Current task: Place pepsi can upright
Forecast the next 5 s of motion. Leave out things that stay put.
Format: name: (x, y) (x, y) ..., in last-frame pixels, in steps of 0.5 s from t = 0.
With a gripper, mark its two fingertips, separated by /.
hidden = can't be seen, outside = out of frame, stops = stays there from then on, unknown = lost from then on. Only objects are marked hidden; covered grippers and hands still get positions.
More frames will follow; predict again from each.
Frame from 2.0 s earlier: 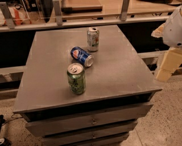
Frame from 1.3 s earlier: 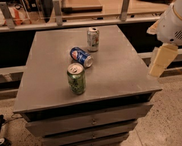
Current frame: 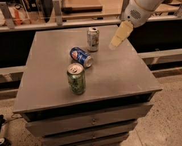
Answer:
robot gripper: (112, 48)/(126, 23) (105, 50)/(121, 24) (93, 52)/(110, 27) (83, 54)/(100, 30) (75, 56)/(94, 34) (68, 58)/(91, 37) (62, 61)/(87, 40) (61, 63)/(85, 42) (62, 66)/(86, 45) (66, 67)/(83, 51) (71, 64)/(80, 53)

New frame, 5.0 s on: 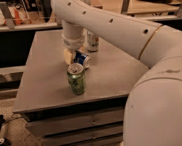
blue Pepsi can: (79, 58) (77, 50) (75, 43) (77, 42) (89, 39) (101, 40) (106, 43) (104, 45) (101, 47) (100, 48) (99, 50)
robot gripper: (71, 64)/(80, 53) (68, 57)/(76, 46) (64, 49)/(72, 39) (66, 46)/(73, 36) (79, 41)/(85, 31) (90, 41)/(97, 31) (97, 42)/(103, 33) (95, 44)/(101, 36) (92, 46)/(99, 38) (91, 47)/(99, 39) (90, 48)/(98, 41)

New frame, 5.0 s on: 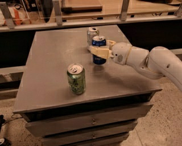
blue Pepsi can: (99, 50) (98, 51) (96, 53) (95, 54) (93, 54) stops
robot gripper: (90, 48)/(98, 41) (89, 50)/(97, 42) (87, 51)/(96, 43) (86, 52)/(94, 44) (84, 53)/(93, 44) (83, 55)/(95, 44) (79, 61)/(102, 44) (81, 59)/(105, 41) (85, 58)/(109, 39) (93, 59)/(114, 38) (102, 60)/(119, 38)

